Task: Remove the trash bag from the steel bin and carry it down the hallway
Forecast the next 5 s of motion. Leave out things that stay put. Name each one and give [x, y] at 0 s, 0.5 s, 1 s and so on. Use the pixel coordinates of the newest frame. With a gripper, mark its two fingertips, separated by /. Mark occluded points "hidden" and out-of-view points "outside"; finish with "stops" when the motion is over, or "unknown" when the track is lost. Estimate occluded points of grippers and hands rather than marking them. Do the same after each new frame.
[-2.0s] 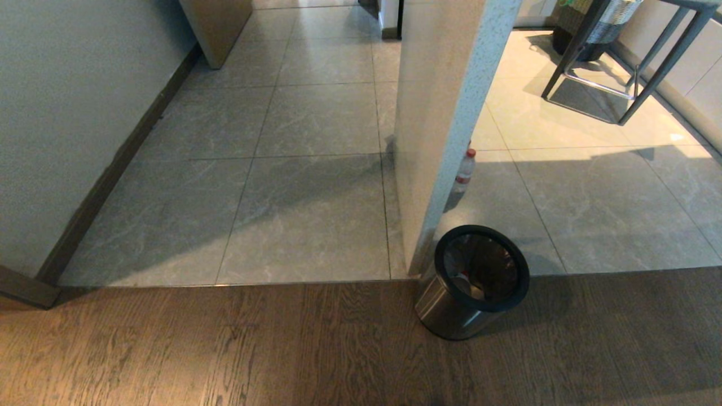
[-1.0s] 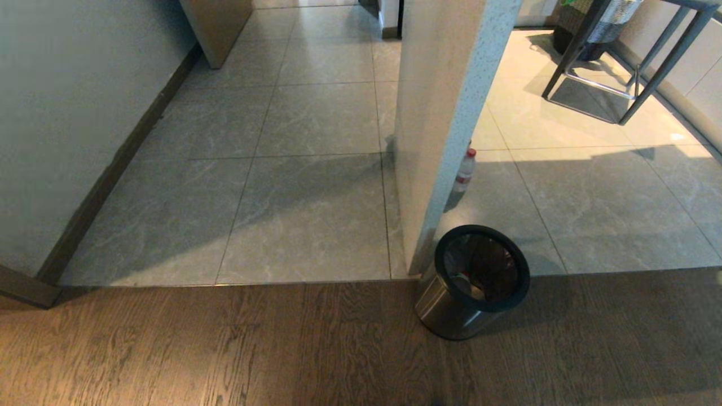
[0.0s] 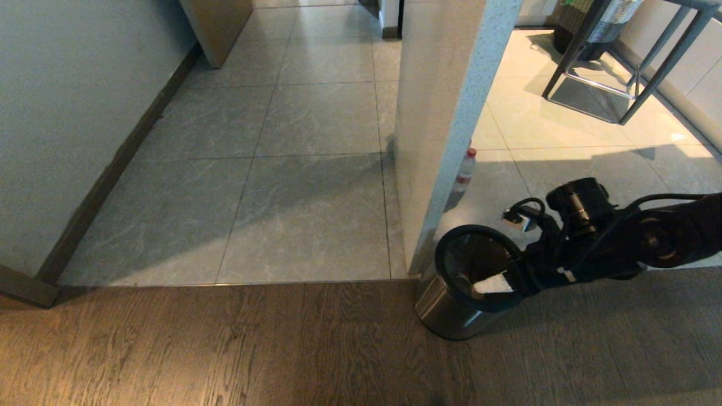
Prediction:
steel bin outer shell with black rim: [472, 283] [472, 283] [472, 283] [472, 283] [475, 284] [481, 280] [494, 271] [507, 261] [538, 247] [592, 226] [675, 246]
robot's right gripper: [478, 288]/[505, 273] [447, 275]/[481, 260] [433, 278]/[467, 263] [434, 277]/[457, 267] [440, 276]/[448, 273] [452, 277]/[459, 272] [465, 260]/[472, 255] [490, 249]/[499, 242] [529, 243]/[539, 235] [595, 210]/[607, 202] outside

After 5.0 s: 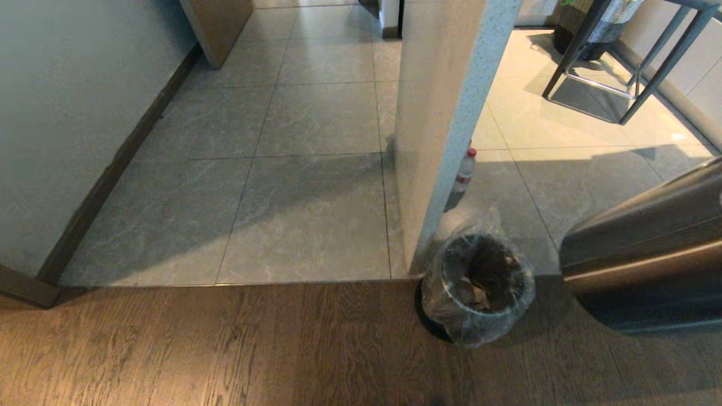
steel bin outer shell with black rim: [675, 246] [692, 303] [663, 292] [646, 283] [638, 288] stops
robot's right gripper: outside outside [678, 225]/[692, 230] [641, 235]/[653, 238] [623, 251]/[634, 254] [618, 247]/[645, 255] [626, 219]/[661, 228] [584, 230]/[585, 230] [525, 221]/[548, 221] [483, 221]/[514, 221] [469, 223]/[501, 222]

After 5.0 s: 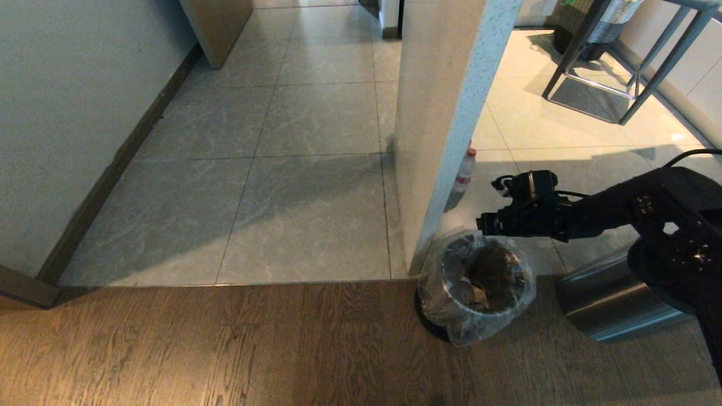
robot's right gripper: [469, 223]/[501, 222] [475, 227]/[491, 227] [486, 221]/[487, 221] [506, 259]/[507, 258] [486, 265]/[499, 260] [476, 269]/[505, 255] [458, 276]/[492, 258] [459, 276]/[494, 259] [460, 281]/[494, 265] [462, 279]/[497, 265] [466, 274]/[502, 262]

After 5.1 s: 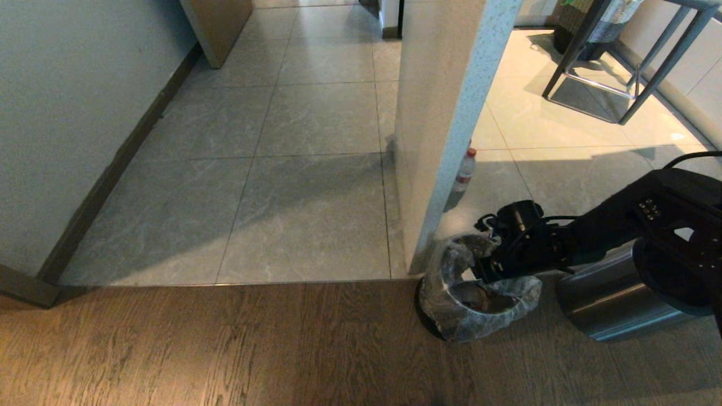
clear plastic trash bag: [476, 288] [476, 288] [476, 288] [474, 287] [473, 286] [473, 284] [477, 279] [481, 274] [486, 266] [492, 256] [507, 251]
steel inner bin with black base: [470, 288] [470, 288] [470, 288] [470, 288] [470, 288] [471, 287] [471, 287] [471, 287] [475, 282] [482, 273] [496, 275]
robot's right gripper: [466, 275]/[502, 264] [459, 278]/[494, 268] [445, 282]/[478, 271] [438, 279]/[470, 267] [435, 276]/[466, 265] [447, 272]/[458, 268] [464, 265]/[465, 264] [493, 247]/[494, 246] [518, 221]/[519, 221] [523, 200]/[524, 199] [530, 224]/[531, 224]

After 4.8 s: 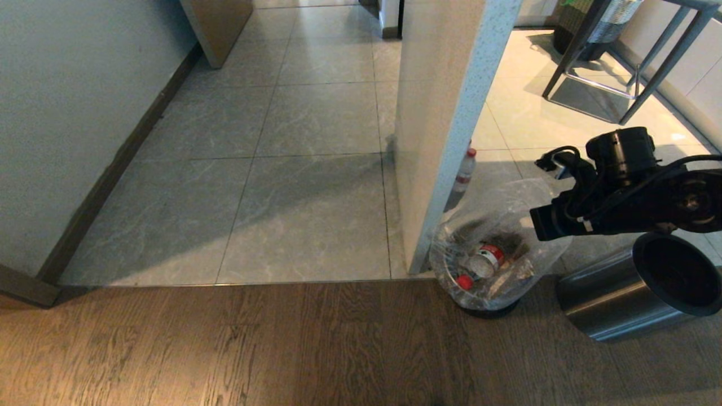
clear plastic trash bag: [495, 249] [525, 255] [528, 266] [526, 273] [523, 278] [522, 280] [522, 280] [522, 280] [522, 280] stops
steel inner bin with black base: [486, 268] [511, 284] [517, 290] stops
robot's right gripper: [526, 219]/[527, 219] [536, 230]/[537, 230] [540, 238]/[545, 236] [509, 257]/[534, 248] [495, 270]/[526, 258] [497, 268]/[531, 255] [501, 269]/[537, 257] [499, 269]/[535, 256] [496, 276]/[531, 263] [489, 277]/[522, 264] [484, 274]/[517, 262]

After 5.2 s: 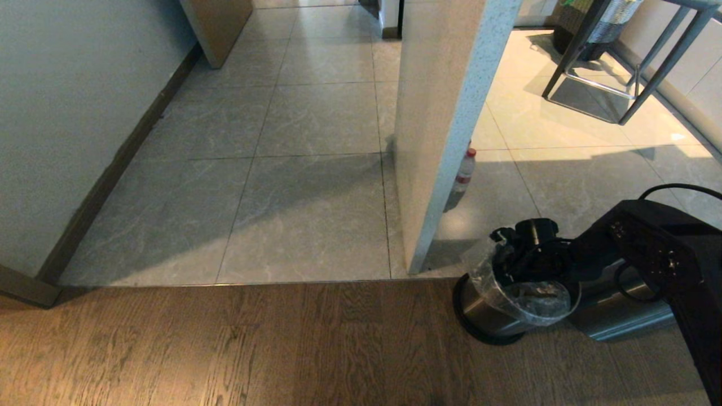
clear plastic trash bag: [516, 281] [514, 281] [516, 280] [518, 275] [520, 268] [527, 263] [534, 264] [538, 267] [544, 271] [541, 272] [536, 272]
robot's right gripper: [483, 276]/[516, 264] [495, 271]/[504, 267] [513, 262]/[514, 261] [539, 249]/[540, 249] [564, 228]/[565, 228] [580, 215]/[581, 214] [591, 238]/[592, 238] [573, 253]/[592, 247] [554, 259]/[586, 247] [536, 268]/[570, 254] [494, 272]/[526, 253]

